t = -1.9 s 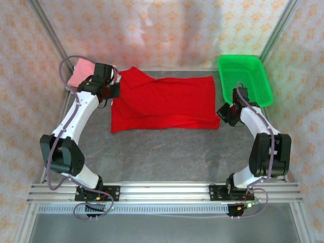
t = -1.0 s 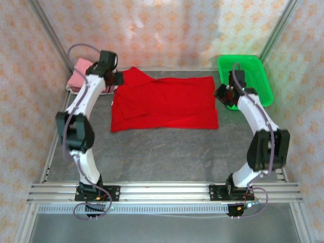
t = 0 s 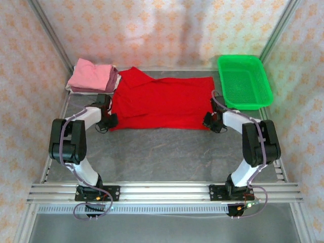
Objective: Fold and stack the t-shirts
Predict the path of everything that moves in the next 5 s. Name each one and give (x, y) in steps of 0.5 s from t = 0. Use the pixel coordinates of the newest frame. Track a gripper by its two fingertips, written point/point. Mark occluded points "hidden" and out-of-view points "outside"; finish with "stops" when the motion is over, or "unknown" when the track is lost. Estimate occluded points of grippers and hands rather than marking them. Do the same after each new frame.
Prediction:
red t-shirt: (163, 102) (163, 106) (165, 115) stops
robot's left gripper: (113, 126)/(113, 126) (113, 131)/(113, 131) (108, 137)/(113, 135) (119, 124)/(126, 121) (125, 125)/(127, 124) (126, 125)/(129, 124) (124, 133)/(128, 132) (125, 130)/(127, 130) (125, 129)/(127, 129) (126, 129)/(126, 129) (130, 120)/(130, 120)
robot's right gripper: (205, 124)/(208, 126) (209, 127)/(212, 129) (213, 134)/(216, 137) (201, 116)/(205, 118) (198, 113)/(202, 115) stops

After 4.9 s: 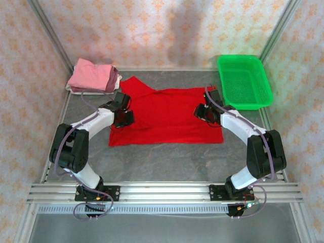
red t-shirt: (165, 115) (165, 115) (165, 114) (166, 115) (167, 119) (168, 123) stops
robot's left gripper: (129, 122)/(129, 122) (138, 103)/(138, 103) (135, 106)/(146, 107) (116, 132)/(123, 130) (115, 138)/(121, 136) (112, 149)/(118, 147) (110, 96)/(120, 92) (117, 97)/(126, 94) (122, 94)/(125, 92) (121, 90)/(125, 89) (116, 94)/(123, 91)
robot's right gripper: (197, 113)/(202, 115) (197, 112)/(202, 115) (197, 112)/(202, 114) (202, 127)/(206, 129) (209, 130)/(213, 132) (212, 138)/(216, 141) (204, 99)/(209, 102) (196, 94)/(201, 96) (197, 95)/(203, 97) stops

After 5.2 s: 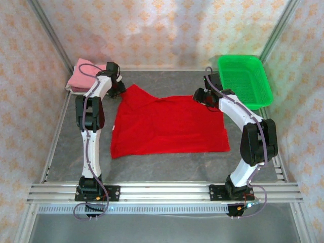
robot's left gripper: (116, 95)/(123, 92) (122, 93)/(122, 93) (124, 87)/(124, 87) (126, 84)/(126, 84) (126, 94)/(126, 94) (126, 109)/(126, 109) (121, 111)/(121, 111) (115, 104)/(115, 104) (112, 99)/(112, 99) (100, 102)/(100, 102) (106, 105)/(106, 105)
robot's right gripper: (197, 97)/(202, 100) (197, 99)/(203, 101) (198, 99)/(204, 101) (202, 90)/(208, 93) (206, 87)/(213, 91) (206, 90)/(213, 93) (207, 92)/(208, 92) (213, 93)/(213, 93) (211, 86)/(217, 89) (207, 89)/(213, 92) (200, 87)/(207, 90)

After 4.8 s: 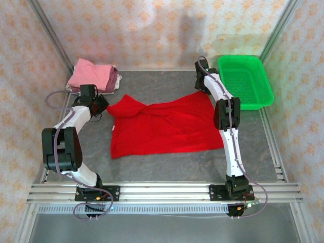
red t-shirt: (168, 126) (168, 126) (169, 125) (169, 121) (169, 119) (170, 119) (171, 119) (172, 119) (173, 121) (172, 123) (171, 125)
robot's left gripper: (104, 104)/(104, 104) (107, 104)/(107, 104) (118, 93)/(118, 92) (120, 74)/(120, 74) (122, 68)/(122, 68) (122, 67)/(122, 67) (122, 85)/(122, 85) (118, 88)/(118, 88) (117, 98)/(117, 98) (115, 108)/(115, 108) (115, 118)/(115, 118)
robot's right gripper: (201, 88)/(208, 91) (201, 88)/(204, 89) (209, 88)/(209, 88) (217, 81)/(217, 81) (220, 84)/(220, 84) (221, 76)/(221, 76) (223, 81)/(223, 81) (226, 83)/(226, 83) (228, 84)/(228, 85) (227, 88)/(227, 88) (227, 97)/(228, 97)

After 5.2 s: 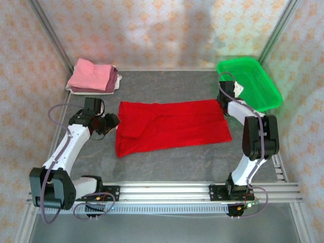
robot's left gripper: (112, 127)/(118, 122) (132, 123)/(139, 122) (138, 129)/(142, 130) (137, 126)/(137, 126) (138, 124)/(138, 124) (138, 126)/(144, 126) (128, 134)/(135, 134) (137, 140)/(139, 140) (131, 131)/(131, 131) (116, 133)/(122, 135) (128, 121)/(136, 122)
robot's right gripper: (226, 98)/(230, 101) (198, 97)/(204, 99) (199, 103)/(205, 106) (200, 103)/(206, 105) (193, 103)/(199, 105) (190, 106)/(196, 109) (190, 108)/(196, 110) (190, 107)/(196, 109) (190, 106)/(196, 108) (190, 106)/(196, 108) (193, 102)/(199, 104)

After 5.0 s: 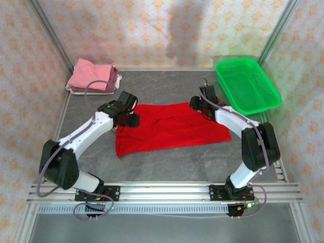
robot's left gripper: (128, 121)/(136, 122) (129, 116)/(132, 116) (133, 114)/(135, 113) (139, 92)/(140, 92) (133, 97)/(135, 96) (136, 106)/(137, 105) (140, 107)/(142, 106) (140, 109)/(140, 109) (140, 109)/(140, 109) (134, 113)/(135, 112) (135, 108)/(136, 107)
robot's right gripper: (193, 102)/(199, 104) (198, 100)/(199, 100) (201, 106)/(202, 107) (203, 125)/(207, 127) (193, 108)/(197, 109) (182, 101)/(185, 102) (182, 102)/(185, 103) (182, 102)/(185, 103) (181, 102)/(186, 103) (180, 98)/(185, 99) (181, 99)/(186, 100)

